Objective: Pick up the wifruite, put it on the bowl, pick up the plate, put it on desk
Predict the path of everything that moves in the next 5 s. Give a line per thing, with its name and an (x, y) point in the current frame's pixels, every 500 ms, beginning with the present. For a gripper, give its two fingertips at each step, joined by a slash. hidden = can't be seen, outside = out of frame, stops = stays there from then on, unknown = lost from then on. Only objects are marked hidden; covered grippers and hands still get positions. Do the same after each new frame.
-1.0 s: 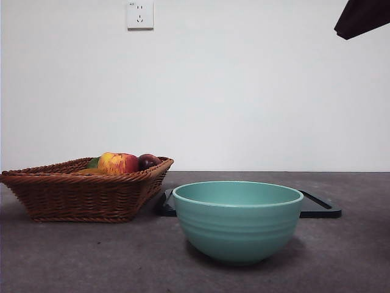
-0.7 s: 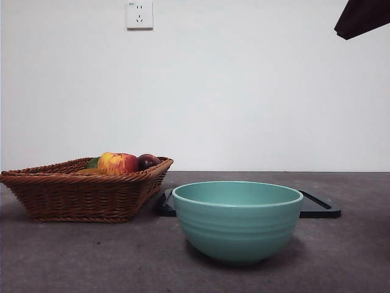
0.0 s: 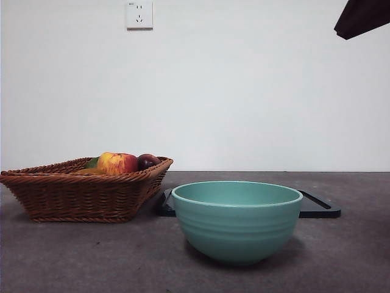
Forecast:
black robot gripper: (336, 31)/(344, 38) (336, 31)/(344, 38) (336, 31)/(344, 38) (336, 31)/(344, 38) (334, 21)/(342, 29) outside outside outside outside outside outside

